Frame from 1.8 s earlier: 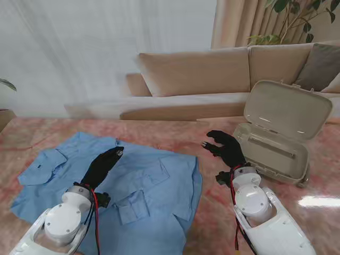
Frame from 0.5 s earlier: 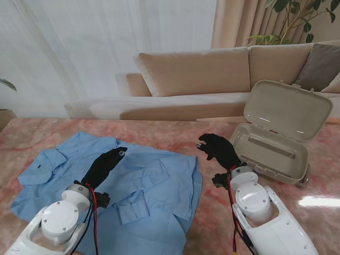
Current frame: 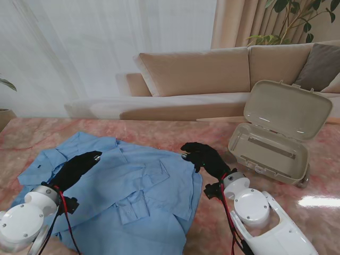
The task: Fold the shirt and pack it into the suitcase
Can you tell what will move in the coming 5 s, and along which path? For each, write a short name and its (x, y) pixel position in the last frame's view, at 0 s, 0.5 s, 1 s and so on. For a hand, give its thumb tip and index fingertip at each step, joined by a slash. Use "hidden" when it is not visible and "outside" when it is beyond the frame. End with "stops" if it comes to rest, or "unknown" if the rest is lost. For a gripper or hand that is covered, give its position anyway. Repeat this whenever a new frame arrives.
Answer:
light blue shirt: (110, 194) (110, 194) (110, 194) (110, 194) (117, 195) (125, 197) (131, 198) stops
left hand: (98, 158)/(101, 153) (83, 173)/(85, 169) (78, 183)/(79, 179) (79, 186)/(80, 183) (87, 194)/(88, 191) (97, 202)/(98, 198) (102, 203)/(103, 198) (101, 188)/(103, 182) (101, 166)/(102, 159) (100, 158)/(100, 148) (99, 158)/(98, 146)
right hand: (183, 156)/(181, 149) (172, 164)/(169, 158) (169, 171)/(165, 167) (168, 173)/(165, 170) (172, 167)/(170, 164) (179, 159)/(179, 159) (185, 154)/(186, 155) (187, 151)/(187, 150) (185, 148)/(186, 140) (182, 145)/(183, 135) (180, 146)/(181, 135)

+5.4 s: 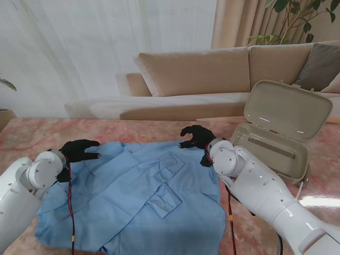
light blue shirt: (132, 199) (132, 199) (132, 199) (132, 199) (132, 199) (132, 199) (132, 203) (132, 201) (134, 191) (135, 182) (136, 177)
left hand: (99, 156)/(99, 144) (100, 157)/(101, 144) (100, 159)/(101, 145) (98, 160)/(100, 146) (97, 160)/(99, 147) (94, 160)/(97, 149) (91, 167)/(96, 154) (91, 162)/(94, 151) (92, 151)/(95, 139) (91, 144)/(93, 133) (88, 144)/(90, 132)
right hand: (180, 146)/(181, 135) (181, 147)/(183, 136) (182, 148)/(184, 138) (182, 151)/(184, 140) (182, 152)/(183, 140) (189, 153)/(185, 145) (190, 155)/(187, 147) (190, 150)/(187, 142) (190, 141)/(188, 134) (191, 134)/(190, 126) (194, 131)/(193, 123)

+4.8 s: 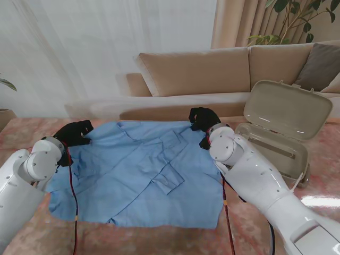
light blue shirt: (136, 176) (136, 179) (136, 184) (134, 192) (130, 197) (129, 200) stops
left hand: (90, 141)/(92, 130) (85, 149)/(87, 137) (82, 161)/(84, 148) (80, 177)/(82, 164) (76, 188)/(77, 176) (74, 198)/(76, 186) (75, 206)/(78, 194) (75, 208)/(78, 196) (73, 203)/(77, 192) (77, 199)/(80, 188) (88, 205)/(90, 195)
right hand: (192, 129)/(191, 121) (196, 135)/(195, 127) (199, 145)/(199, 138) (200, 160)/(200, 154) (204, 174)/(204, 168) (203, 191)/(203, 185) (205, 203)/(204, 197) (209, 209)/(207, 202) (213, 199)/(212, 191) (206, 186)/(208, 180) (190, 192)/(191, 189)

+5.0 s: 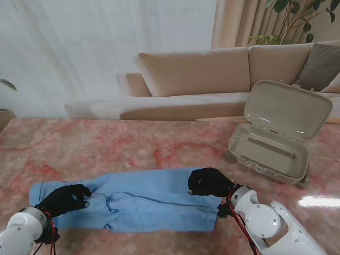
light blue shirt: (129, 201) (132, 200) (136, 200) stops
left hand: (88, 205)/(90, 195) (91, 206)/(93, 197) (94, 208)/(97, 198) (91, 207)/(94, 197) (81, 200)/(84, 189) (77, 200)/(79, 189) (80, 202)/(82, 192) (81, 205)/(83, 195) stops
right hand: (190, 192)/(191, 189) (195, 191)/(198, 189) (202, 189)/(204, 189) (210, 185)/(215, 184) (219, 179)/(228, 175) (222, 179)/(234, 173) (218, 181)/(232, 173) (214, 181)/(226, 170) (215, 182)/(221, 170) (220, 183)/(219, 168) (218, 182)/(218, 167)

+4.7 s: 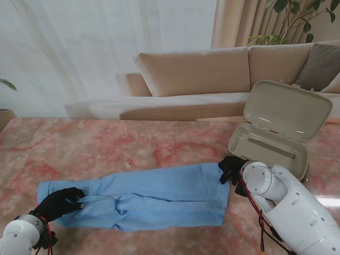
light blue shirt: (138, 199) (138, 199) (138, 199) (137, 198) (138, 197) (138, 197) (143, 195) (148, 193) (149, 191) (146, 190) (144, 189)
left hand: (82, 206)/(84, 196) (82, 205)/(84, 196) (83, 205)/(85, 195) (78, 200)/(79, 190) (71, 200)/(71, 190) (70, 211)/(71, 201) (80, 208)/(82, 198) (91, 205)/(93, 196) (101, 203)/(104, 194) (108, 201)/(112, 192) (111, 199)/(115, 190)
right hand: (220, 182)/(219, 167) (217, 182)/(217, 168) (213, 182)/(214, 168) (209, 174)/(211, 161) (201, 165)/(204, 154) (197, 168)/(200, 156) (192, 161)/(195, 149) (183, 153)/(186, 141) (167, 147)/(169, 135) (151, 147)/(153, 135) (138, 152)/(140, 140)

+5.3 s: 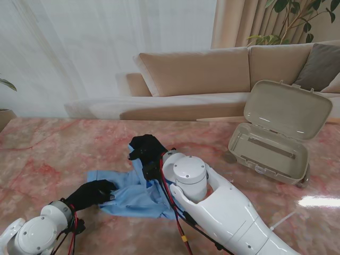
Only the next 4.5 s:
left hand: (112, 197)/(116, 189) (113, 197)/(116, 188) (111, 198)/(114, 189) (106, 199)/(109, 189) (99, 193)/(102, 183) (98, 179)/(101, 168) (116, 167)/(121, 156) (131, 173)/(137, 164) (129, 187)/(134, 178) (129, 191)/(134, 182)
right hand: (129, 157)/(131, 145) (121, 164)/(121, 154) (116, 159)/(118, 155) (118, 150)/(120, 147) (140, 145)/(142, 143) (151, 165)/(153, 162) (137, 184)/(137, 180) (131, 200)/(130, 195) (139, 183)/(139, 180) (150, 184)/(150, 181)

